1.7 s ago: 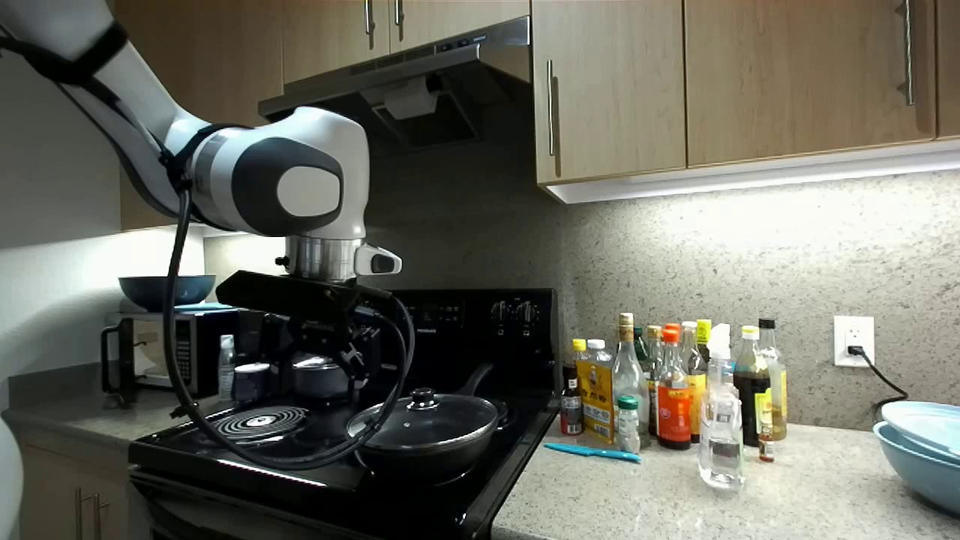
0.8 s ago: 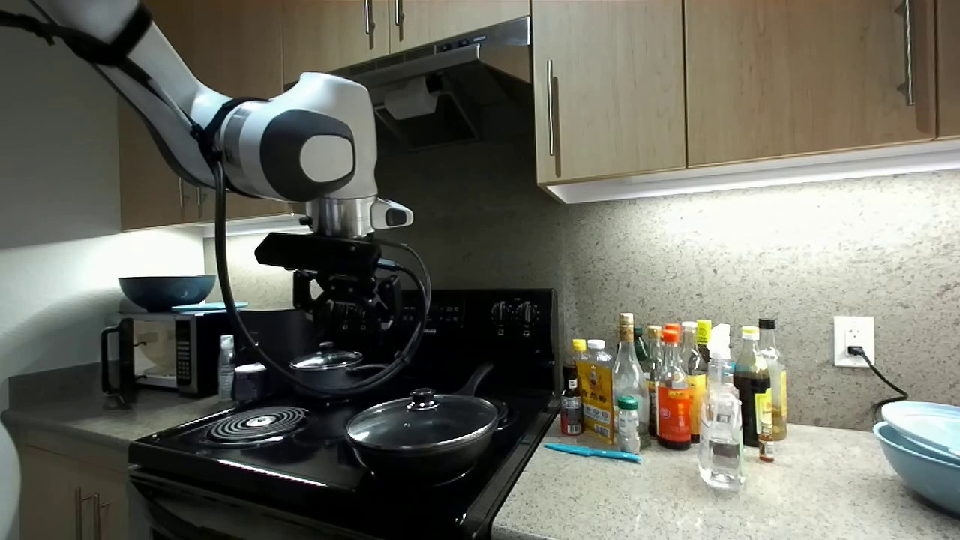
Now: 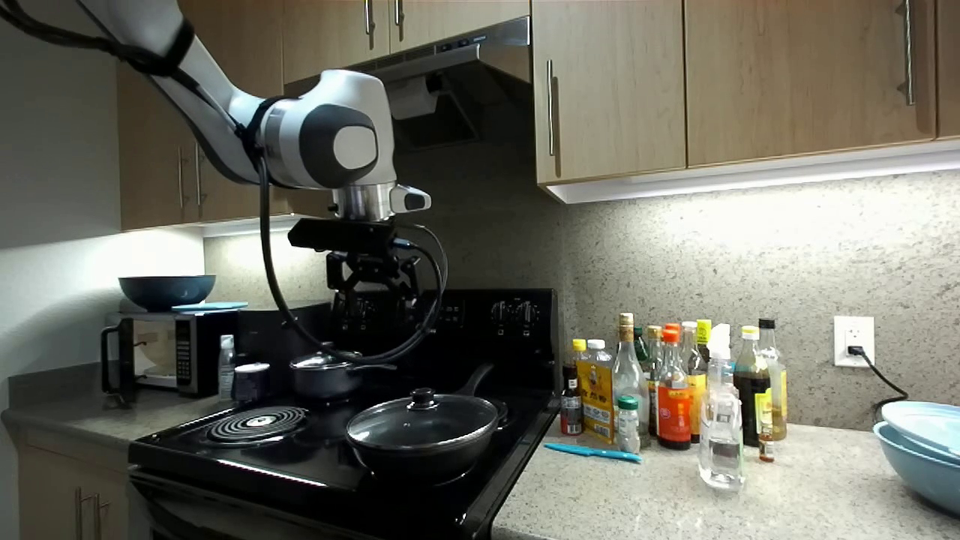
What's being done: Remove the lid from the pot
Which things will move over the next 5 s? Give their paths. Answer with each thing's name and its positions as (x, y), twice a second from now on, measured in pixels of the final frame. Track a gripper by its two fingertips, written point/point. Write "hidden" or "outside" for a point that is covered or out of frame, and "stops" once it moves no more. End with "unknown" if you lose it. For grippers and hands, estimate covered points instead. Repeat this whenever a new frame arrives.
gripper: (405, 319)/(356, 313) (412, 325)/(365, 318) (417, 344)/(370, 336) (424, 356)/(378, 347) (428, 357)/(383, 351) (435, 365)/(393, 361) (435, 369)/(392, 364) (432, 392)/(389, 386) (434, 392)/(391, 386) (446, 385)/(406, 382) (449, 392)/(409, 388)

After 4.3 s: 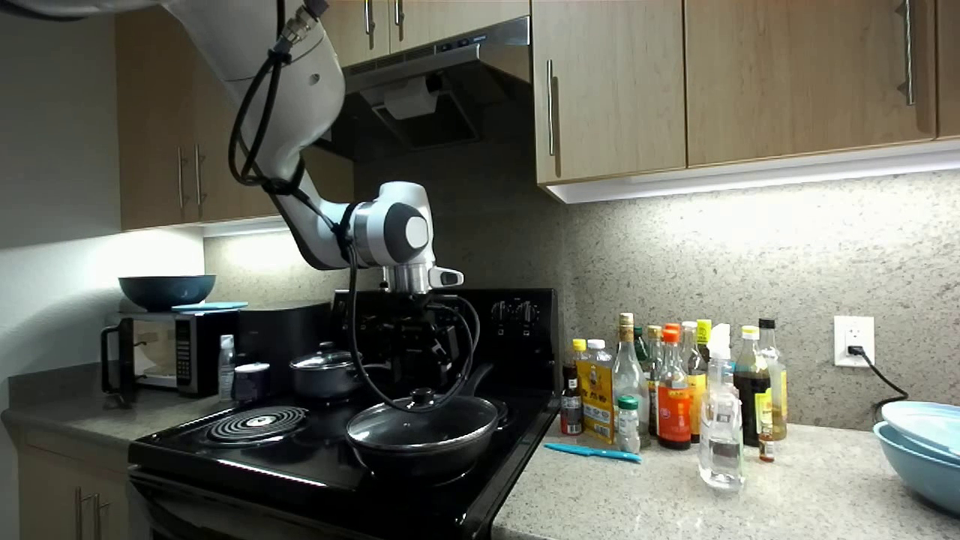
glass lid with black knob: (423, 422) (423, 422) (423, 422) (423, 422) (423, 422) (423, 422) (422, 421) (422, 420) (419, 394) (417, 384) (448, 399)
gripper: (441, 383)/(399, 379) (449, 391)/(409, 388) (448, 392)/(409, 388) (435, 391)/(395, 387) (436, 393)/(396, 389) (438, 402)/(399, 398) (432, 403)/(410, 400) (432, 402)/(410, 400) (429, 374)/(408, 371) (422, 370)/(401, 367) (461, 383)/(441, 377)

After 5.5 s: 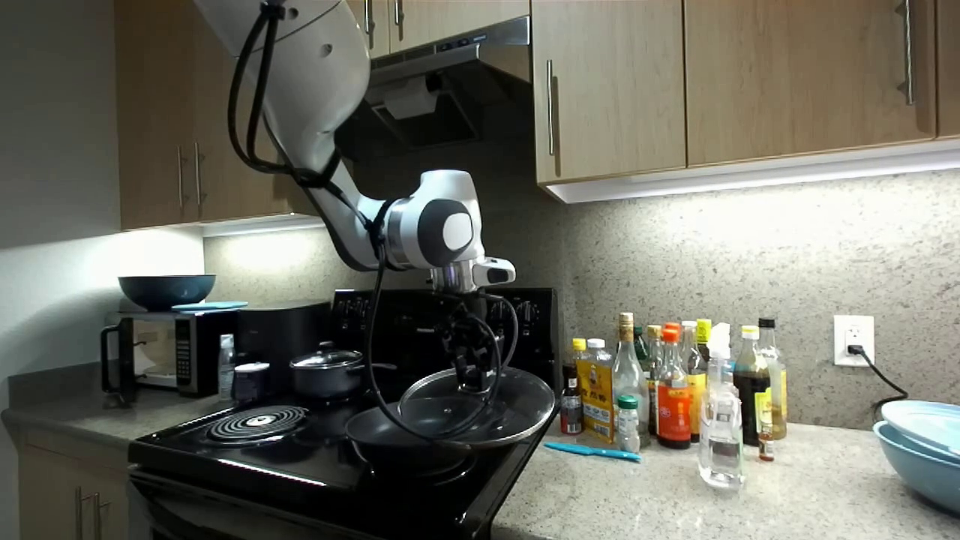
glass lid with black knob: (477, 407) (485, 421) (524, 435) (534, 442) (559, 458) (599, 483) (602, 493) (608, 488) (617, 491) (620, 501) (630, 496)
gripper: (483, 388)/(464, 381) (489, 400)/(470, 392) (531, 416)/(513, 405) (541, 426)/(525, 412) (551, 437)/(535, 423) (605, 464)/(590, 445) (603, 480)/(587, 460) (604, 472)/(588, 454) (617, 475)/(600, 457) (618, 490)/(601, 472) (630, 484)/(614, 467)

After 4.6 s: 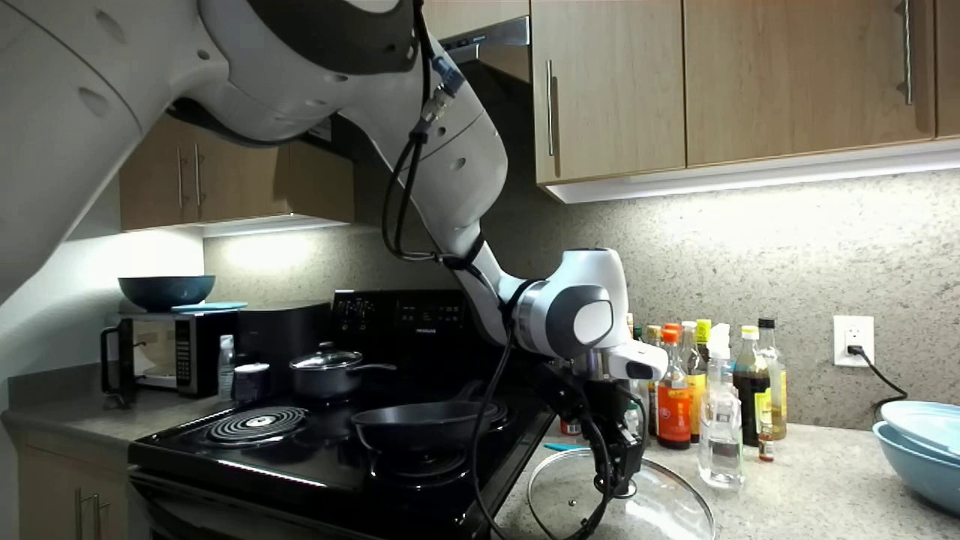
gripper: (620, 491)/(604, 473) (633, 480)/(617, 463) (635, 480)/(619, 464) (634, 479)/(619, 464) (633, 479)/(618, 464) (638, 481)/(613, 457) (633, 454)/(605, 428) (604, 398)/(576, 377) (599, 399)/(570, 380) (560, 392)/(528, 379) (565, 392)/(533, 378)

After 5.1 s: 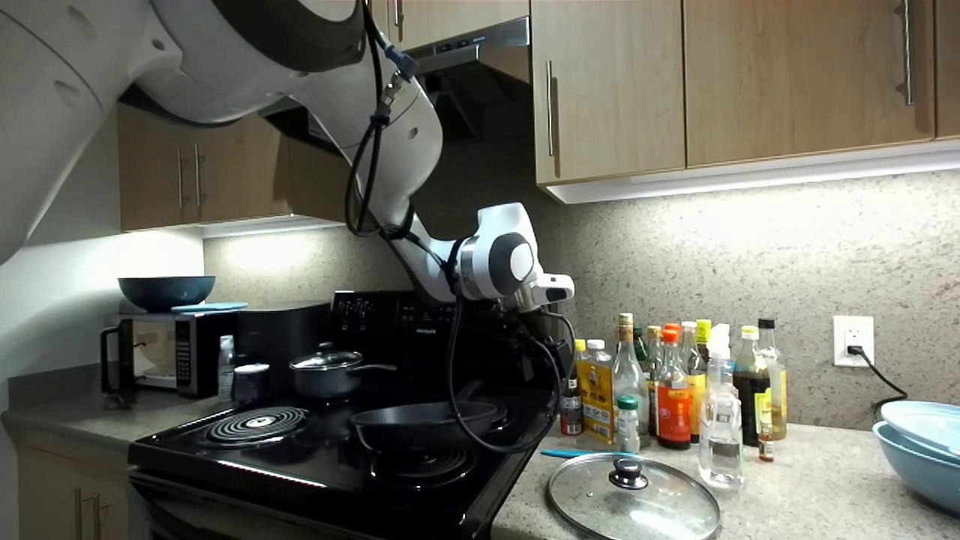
gripper: (563, 392)/(531, 378) (524, 408)/(490, 398) (515, 418)/(480, 409) (500, 437)/(464, 428) (484, 451)/(460, 445) (476, 442)/(469, 441) stops

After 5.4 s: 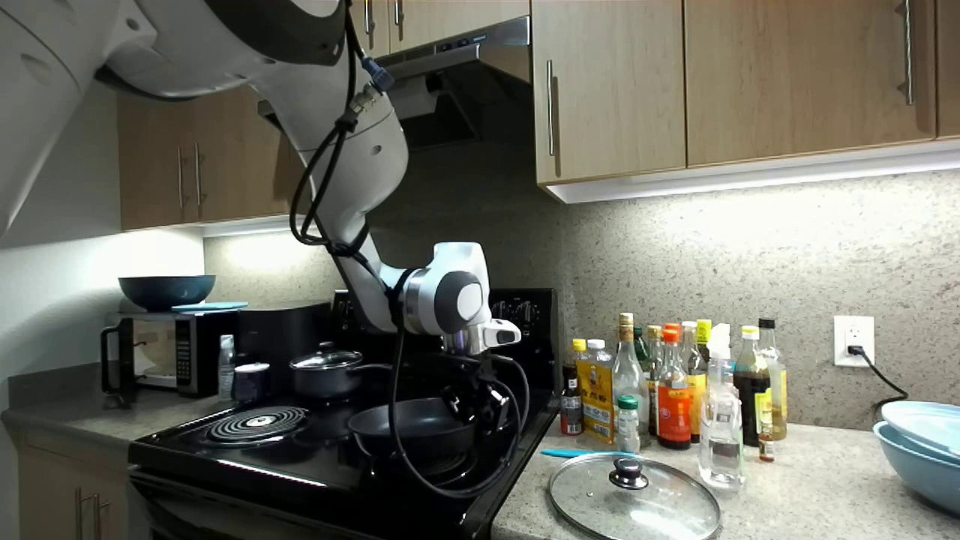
gripper: (481, 444)/(475, 443) (476, 447)/(470, 445) (470, 455)/(464, 453) (471, 452)/(465, 450) (476, 455)/(471, 453) (478, 458)/(472, 456) (481, 461)/(476, 458) (494, 470)/(472, 459) (515, 428)/(474, 417) (516, 370)/(476, 364) (513, 357)/(474, 350)

